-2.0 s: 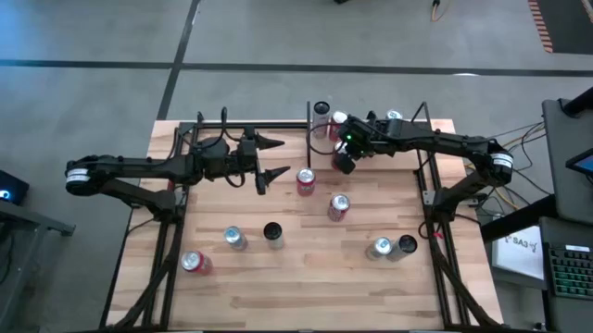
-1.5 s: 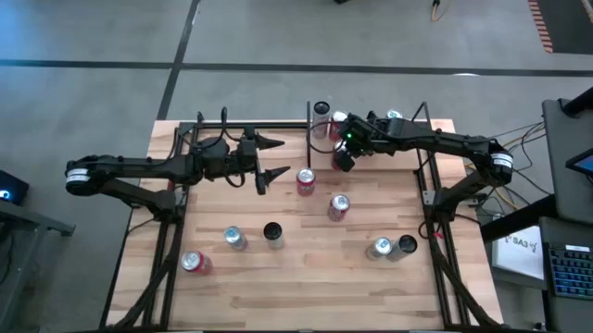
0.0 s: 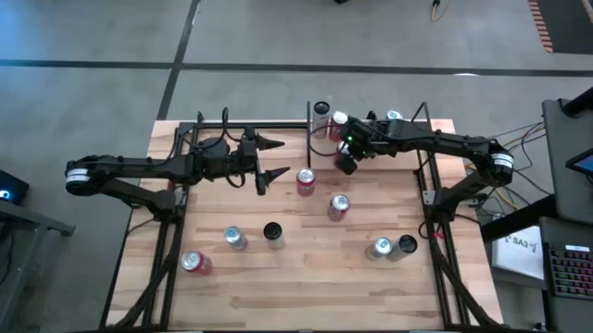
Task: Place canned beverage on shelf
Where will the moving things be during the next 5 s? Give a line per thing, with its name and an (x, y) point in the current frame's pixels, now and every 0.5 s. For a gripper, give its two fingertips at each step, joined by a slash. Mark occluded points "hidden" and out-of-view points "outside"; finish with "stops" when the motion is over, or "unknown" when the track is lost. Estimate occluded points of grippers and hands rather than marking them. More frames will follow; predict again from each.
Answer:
red soda can: (342, 155) (343, 155) (346, 155) (348, 155) (351, 155) (353, 155) (356, 155) stops
robot's right gripper: (352, 148)/(352, 148) (354, 148)/(354, 148) (347, 147)/(347, 147) (351, 150)/(351, 150) (357, 151)/(357, 151) (360, 150)/(360, 150) (365, 147)/(365, 147) (362, 150)/(362, 150) (367, 151)/(367, 151) (369, 150)/(369, 150) (354, 142)/(354, 142)

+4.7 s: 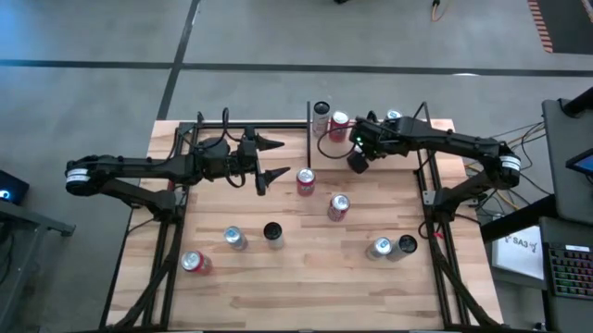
robot's left gripper: (284, 145)/(290, 167) (286, 145)/(292, 167) (287, 145)/(292, 167) (287, 145)/(292, 167) (287, 145)/(292, 167) (287, 145)/(292, 167) (287, 145)/(292, 167) (287, 145)/(292, 167) (288, 146)/(293, 167) (310, 152)/(314, 175) (344, 156)/(347, 172)
robot's right gripper: (367, 148)/(367, 148) (349, 143)/(349, 143) (346, 150)/(346, 150) (351, 150)/(351, 150) (350, 146)/(350, 146) (366, 146)/(366, 146) (370, 150)/(370, 150) (373, 148)/(373, 148) (377, 150)/(377, 150) (377, 146)/(378, 146) (385, 152)/(385, 152)

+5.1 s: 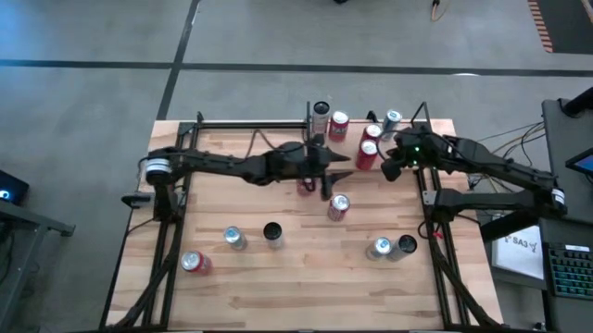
robot's left gripper: (349, 160)/(352, 172) (357, 162)/(357, 163) (358, 164)/(358, 165) (359, 165)/(359, 165) (359, 163)/(359, 163) (357, 159)/(357, 159) (357, 158)/(357, 158) (357, 157)/(357, 157) (353, 152)/(353, 152) stops
robot's right gripper: (387, 152)/(387, 152) (385, 154)/(385, 154) (379, 151)/(379, 151) (379, 152)/(379, 152) (379, 152)/(379, 152) (377, 155)/(377, 155) (383, 147)/(383, 147) (378, 151)/(378, 151) (376, 154)/(376, 154) (376, 146)/(376, 146) (373, 153)/(373, 153)

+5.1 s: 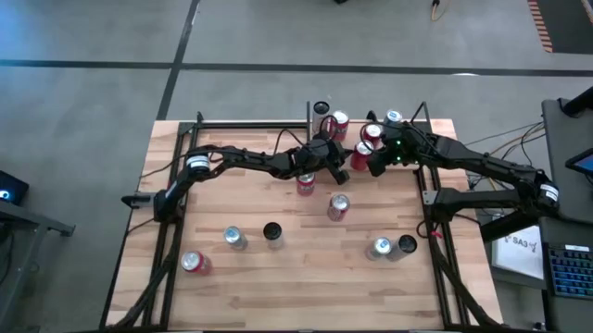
robot's left gripper: (352, 152)/(352, 152) (352, 152)/(352, 152) (346, 148)/(346, 148) (320, 141)/(320, 141) (315, 141)/(315, 141) stops

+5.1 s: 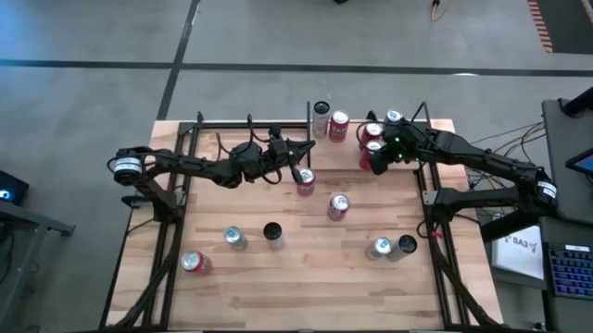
robot's left gripper: (315, 143)/(315, 143) (315, 143)/(315, 143) (315, 143)/(315, 143) (315, 143)/(315, 143) (316, 150)/(316, 150) (310, 168)/(310, 168) (302, 182)/(302, 182) (295, 192)/(295, 192) (248, 209)/(248, 209) (229, 234)/(229, 234) (213, 241)/(216, 252)
robot's right gripper: (378, 150)/(378, 150) (374, 147)/(374, 147) (369, 153)/(369, 153) (372, 155)/(372, 155) (367, 149)/(367, 149) (349, 159)/(349, 159) (344, 190)/(344, 190) stops

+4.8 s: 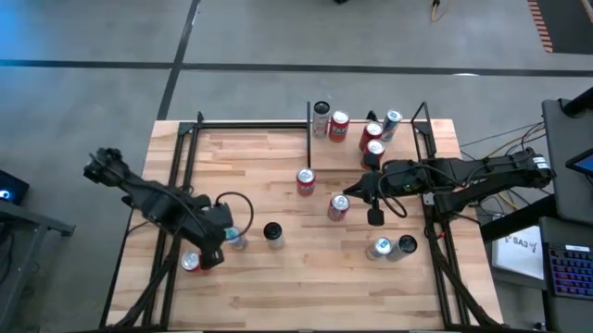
orange Fanta can: (196, 263) hidden (196, 263) (196, 263) (196, 263) (196, 263) (198, 263) (199, 265) (196, 270) (201, 268) (223, 257)
robot's left gripper: (220, 237)/(221, 241) (201, 245)/(206, 268) (187, 250)/(193, 271) (189, 249)/(195, 270) (190, 250)/(195, 271) (191, 251)/(197, 271) (194, 250)/(200, 268) (193, 253)/(199, 270) (189, 256)/(195, 274) (197, 254)/(202, 274) (213, 243)/(217, 265)

